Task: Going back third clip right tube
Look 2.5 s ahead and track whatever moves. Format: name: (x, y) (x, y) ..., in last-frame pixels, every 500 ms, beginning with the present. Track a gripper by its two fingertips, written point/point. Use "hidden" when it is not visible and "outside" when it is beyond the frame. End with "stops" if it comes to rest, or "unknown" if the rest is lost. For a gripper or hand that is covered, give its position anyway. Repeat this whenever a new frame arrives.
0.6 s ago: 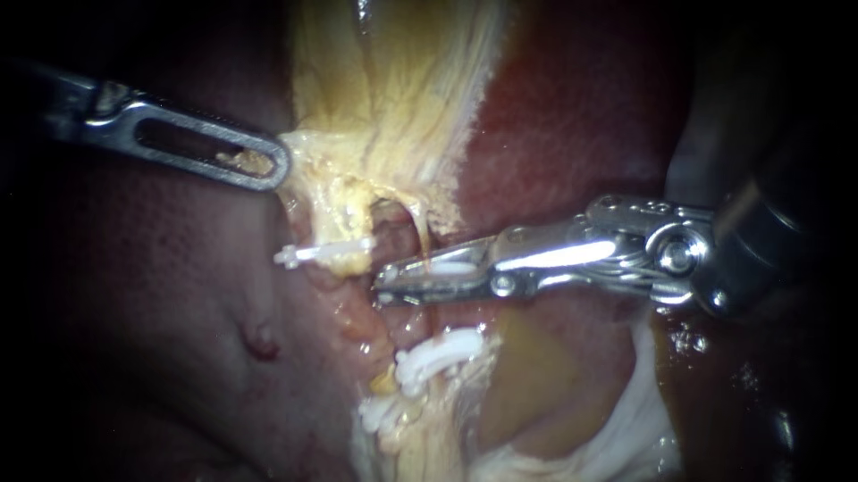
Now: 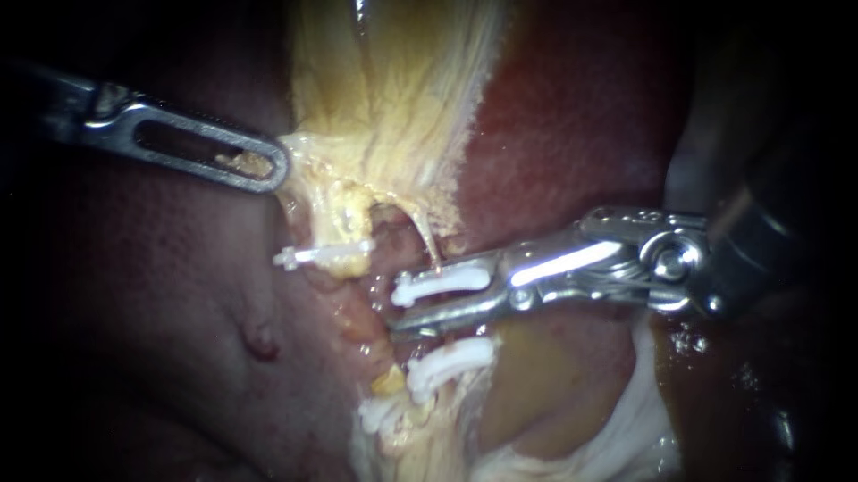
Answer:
white surgical clip: (441, 284) (445, 262) (437, 262) (428, 262) (420, 261) (453, 260)
yellowish gallbladder: (389, 112) (390, 111) (392, 111) (394, 111) (395, 111) (416, 116)
left gripper: (287, 169)/(283, 175) (287, 169)/(283, 175) (291, 168)/(287, 175) (295, 167)/(291, 174) (299, 166)/(295, 174) (374, 197)/(370, 204)
right gripper: (398, 280)/(390, 328) (408, 250)/(395, 316) (446, 242)/(438, 315) (484, 234)/(480, 314) (521, 226)/(523, 313) (521, 228)/(523, 315)

